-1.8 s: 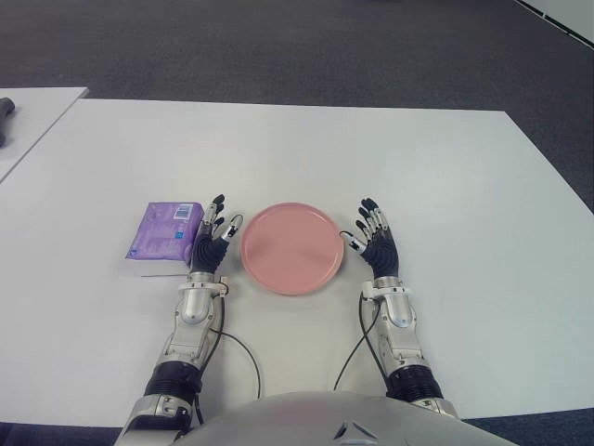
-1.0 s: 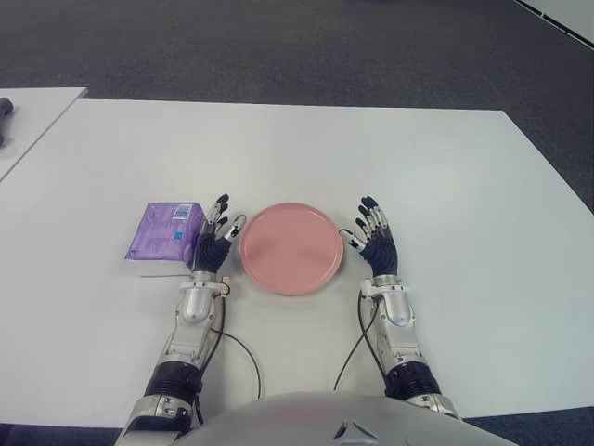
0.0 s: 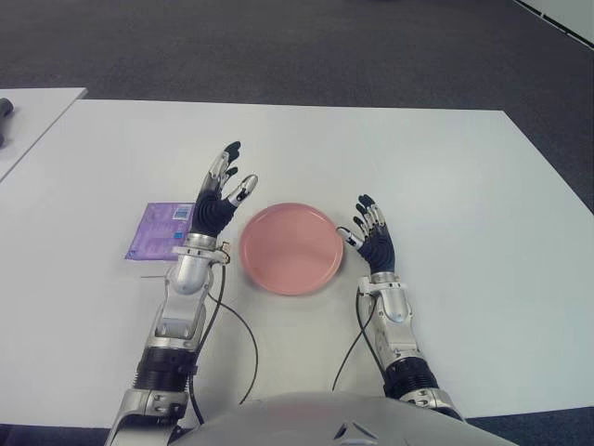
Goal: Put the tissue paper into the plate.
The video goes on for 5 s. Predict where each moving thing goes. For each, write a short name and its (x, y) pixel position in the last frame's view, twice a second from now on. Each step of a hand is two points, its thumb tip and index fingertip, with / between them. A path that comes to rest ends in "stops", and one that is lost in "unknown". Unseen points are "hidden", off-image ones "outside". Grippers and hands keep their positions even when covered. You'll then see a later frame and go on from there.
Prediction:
left robot hand: (254, 177)/(238, 143) (244, 160)/(222, 116) (228, 146)/(198, 92) (187, 152)/(143, 94) (151, 182)/(100, 136) (158, 209)/(112, 171) (166, 221)/(129, 189) (174, 221)/(137, 188) (179, 219)/(141, 183) (177, 217)/(137, 177) (189, 220)/(149, 179)
right robot hand: (338, 229)/(361, 197) (337, 228)/(361, 196) (337, 227)/(360, 195) (335, 226)/(357, 194) (331, 224)/(354, 193) (330, 222)/(349, 188) stops

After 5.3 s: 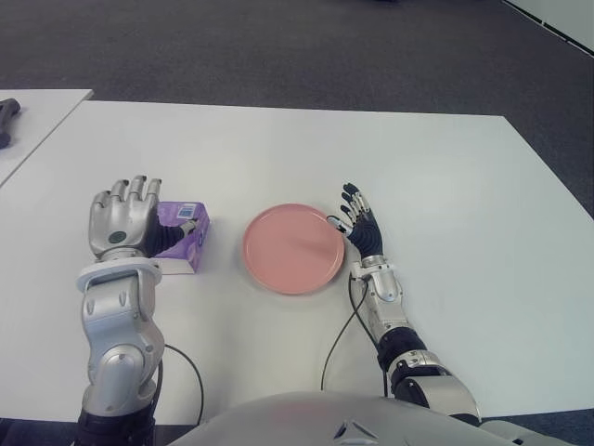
left robot hand: (196, 222)/(157, 180) (214, 233)/(180, 197) (226, 237)/(194, 204) (230, 238)/(200, 206) (228, 238)/(196, 206) (219, 236)/(188, 202) (216, 221)/(180, 178) (213, 216)/(175, 170) (209, 218)/(171, 173) (207, 220)/(169, 178) (207, 223)/(168, 185)

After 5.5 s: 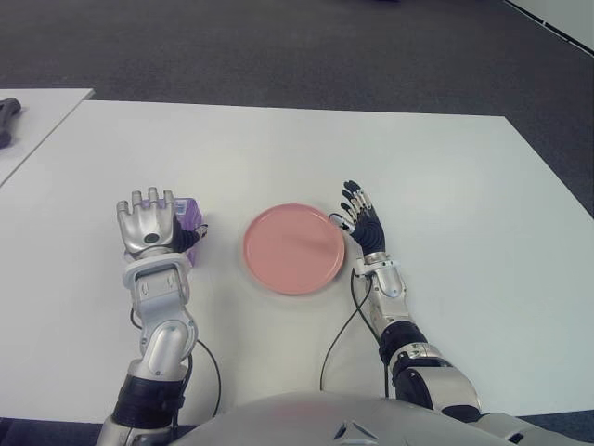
left robot hand: (206, 227)/(168, 191) (205, 227)/(167, 193) (205, 227)/(166, 194) (204, 227)/(166, 194) (205, 229)/(167, 197) (206, 233)/(170, 203) (208, 233)/(172, 205) (206, 232)/(170, 203) (204, 230)/(167, 204) (203, 232)/(163, 209) (204, 233)/(162, 211)

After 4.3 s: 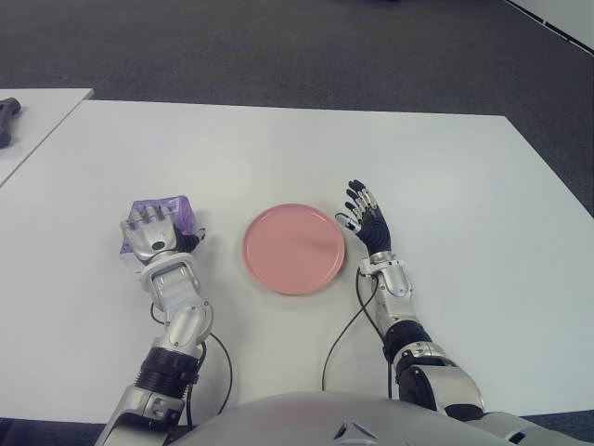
left robot hand: (203, 230)/(164, 206) (203, 233)/(162, 211) (204, 234)/(162, 211) (203, 235)/(161, 211) (203, 236)/(161, 212) (201, 238)/(162, 211) (199, 240)/(165, 209) (197, 242)/(167, 206) (197, 233)/(164, 203) (197, 226)/(162, 201) (198, 223)/(162, 201)

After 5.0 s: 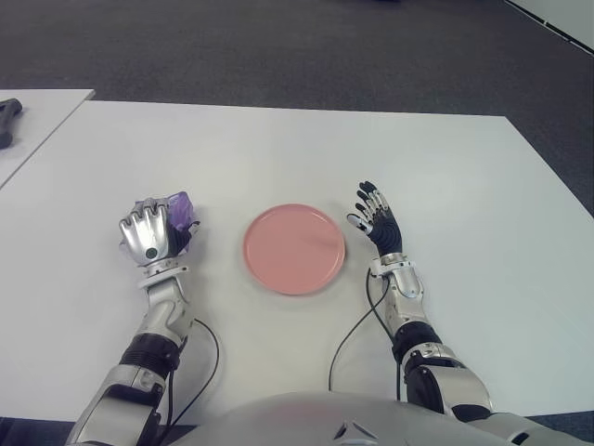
purple tissue pack: (161, 228) (161, 226) (167, 208) (177, 175) (190, 146) (238, 154) (293, 194) (300, 218) (295, 233) (291, 230) (288, 226)
left robot hand: (198, 223)/(162, 201) (199, 221)/(164, 198) (208, 203)/(170, 178) (221, 170)/(180, 140) (237, 146)/(195, 108) (279, 160)/(246, 118) (323, 206)/(304, 164) (325, 235)/(315, 193) (318, 250)/(311, 212) (312, 249)/(308, 215) (307, 249)/(305, 217)

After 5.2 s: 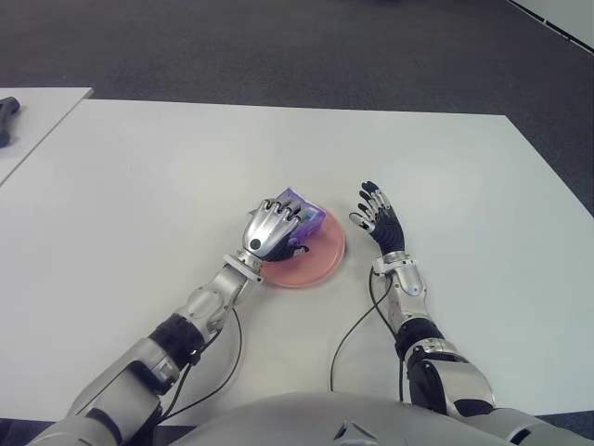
purple tissue pack: (290, 224) (299, 217) (301, 218) (301, 223) stops
round pink plate: (294, 242) (302, 233) stops
left robot hand: (307, 249)/(303, 215) (312, 262)/(313, 212) (311, 269)/(317, 215) (309, 271)/(317, 218) (295, 226)/(294, 176) (265, 154)/(249, 110) (239, 124)/(223, 91) (222, 112)/(201, 85) (238, 141)/(210, 122) (251, 178)/(227, 159) (248, 189)/(226, 171)

